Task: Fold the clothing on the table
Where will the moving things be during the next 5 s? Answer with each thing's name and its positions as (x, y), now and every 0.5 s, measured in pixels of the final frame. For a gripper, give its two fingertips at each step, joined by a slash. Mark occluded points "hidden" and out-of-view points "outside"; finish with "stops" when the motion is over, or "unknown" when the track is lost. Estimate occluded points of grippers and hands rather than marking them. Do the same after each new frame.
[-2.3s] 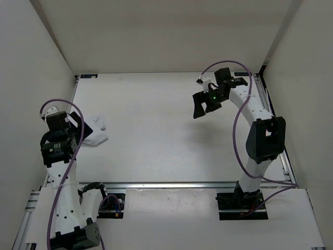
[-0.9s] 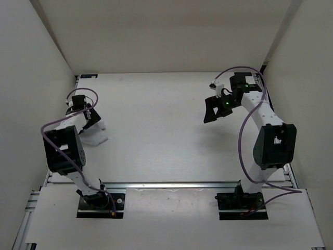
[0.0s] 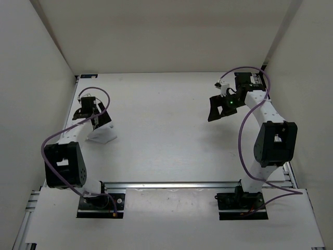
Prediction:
white cloth garment: (98, 129) (98, 129) (98, 129) (98, 129) (98, 129) (98, 129) (98, 129) (104, 124) (133, 97) (152, 121) (152, 121)
robot's left gripper: (93, 127)/(107, 120) (75, 126)/(89, 117) (71, 122)/(85, 111) (80, 120)/(80, 120) (74, 123)/(89, 113) (90, 120)/(90, 120) (89, 122)/(101, 116) (100, 120)/(100, 120) (115, 98)/(115, 98) (136, 119)/(145, 112) (120, 113)/(133, 106)
robot's right gripper: (209, 120)/(220, 117) (209, 123)/(220, 120) (208, 124)/(220, 121) (210, 123)/(221, 120) (209, 123)/(221, 120) (210, 123)/(221, 120) (211, 122)/(223, 120) (214, 122)/(226, 120) (213, 122)/(224, 120) (213, 122)/(224, 120) (203, 120)/(213, 116)

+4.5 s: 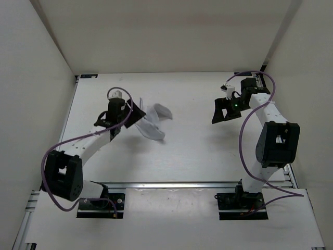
white cloth garment: (152, 121) (152, 121) (152, 121) (152, 121) (152, 120) (152, 120) (134, 129) (124, 137) stops
robot's left gripper: (136, 119)/(145, 112) (120, 112)/(133, 106) (140, 101)/(155, 104) (139, 105)/(153, 109) (137, 102)/(150, 106) (144, 106)/(144, 106) (92, 130)/(105, 120) (101, 146)/(116, 138) (90, 129)/(108, 125) (80, 130)/(99, 126) (75, 138)/(95, 134)
robot's right gripper: (213, 122)/(224, 120) (203, 120)/(213, 116) (199, 120)/(209, 114) (212, 120)/(223, 117) (215, 121)/(227, 119) (215, 121)/(227, 119) (208, 123)/(219, 120) (191, 126)/(198, 120) (163, 122)/(171, 120) (154, 133)/(164, 142) (147, 124)/(153, 128)

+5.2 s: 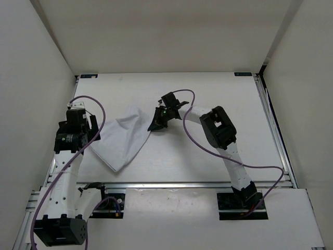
white cloth garment: (122, 139) (155, 131) (160, 129) (160, 129) (163, 129) (170, 135) stops
robot's left gripper: (73, 139)/(92, 135) (78, 138)/(95, 133) (112, 141)/(126, 138) (123, 133)/(133, 131) (133, 135)/(133, 135) (139, 145)/(151, 139) (132, 145)/(145, 140) (132, 149)/(145, 146) (133, 149)/(144, 147) (142, 157)/(144, 157) (143, 158)/(143, 158)
robot's right gripper: (149, 130)/(149, 130) (194, 107)/(204, 113) (188, 126)/(198, 128) (195, 122)/(204, 124) (201, 120)/(211, 123) (208, 121)/(218, 126) (204, 138)/(214, 142) (198, 155)/(208, 159) (193, 155)/(201, 159) (189, 154)/(196, 157) (199, 155)/(199, 155)

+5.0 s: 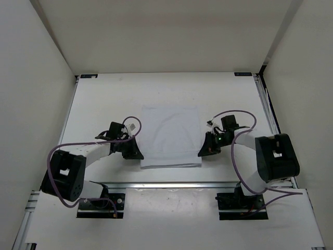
white cloth garment: (171, 137) (175, 134) (178, 128) (180, 120) (178, 115) stops
robot's left gripper: (143, 158)/(143, 158) (146, 146)/(146, 146) (148, 132)/(148, 132) (155, 113)/(155, 113) (147, 105)/(150, 98) (151, 107)/(161, 100) (153, 124)/(157, 122) (158, 115)/(160, 114) (149, 110)/(150, 109) (167, 97)/(168, 96) (165, 113)/(165, 112)
robot's right gripper: (199, 155)/(199, 155) (205, 146)/(205, 146) (209, 131)/(209, 131) (209, 113)/(209, 113) (209, 94)/(216, 98) (208, 111)/(208, 111) (202, 108)/(202, 108) (207, 92)/(207, 92) (209, 97)/(209, 97) (202, 103)/(202, 103) (197, 108)/(197, 108)

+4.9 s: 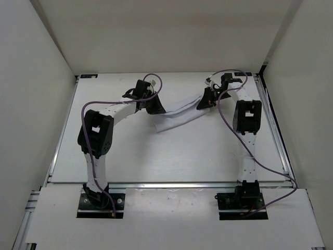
robot's left gripper: (165, 112)/(165, 112) (163, 114)/(164, 114) (154, 95)/(155, 95) (162, 106)/(162, 106) (176, 113)/(177, 113) (180, 105)/(181, 106) (181, 105)/(182, 105) (183, 110)/(184, 110) (177, 110)/(178, 110) (173, 101)/(173, 102) (158, 96)/(161, 97)
robot's right gripper: (197, 108)/(197, 108) (197, 97)/(197, 97) (188, 93)/(188, 93) (197, 88)/(197, 88) (196, 90)/(196, 90) (208, 89)/(208, 89) (210, 90)/(210, 90) (214, 90)/(214, 90) (205, 93)/(205, 93) (190, 104)/(190, 104) (192, 109)/(192, 109)

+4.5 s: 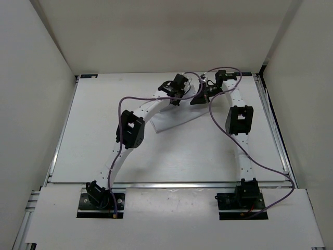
white cloth garment: (178, 110) (177, 109) (175, 108) (174, 108) (174, 108) (174, 108) (174, 108) (173, 106) (173, 106) (172, 106) (179, 107)
robot's left gripper: (173, 101)/(173, 102) (158, 96)/(161, 97) (156, 104)/(171, 103) (153, 111)/(167, 106) (153, 108)/(166, 102) (162, 108)/(176, 104) (159, 112)/(174, 109) (158, 117)/(172, 114) (159, 117)/(172, 113) (159, 118)/(173, 114) (161, 118)/(175, 114)
robot's right gripper: (190, 104)/(190, 104) (192, 109)/(192, 109) (203, 94)/(210, 100) (207, 82)/(216, 84) (221, 106)/(230, 115) (200, 110)/(207, 119) (197, 103)/(203, 110) (196, 100)/(201, 107) (197, 101)/(202, 110) (190, 105)/(190, 105) (200, 108)/(200, 108)

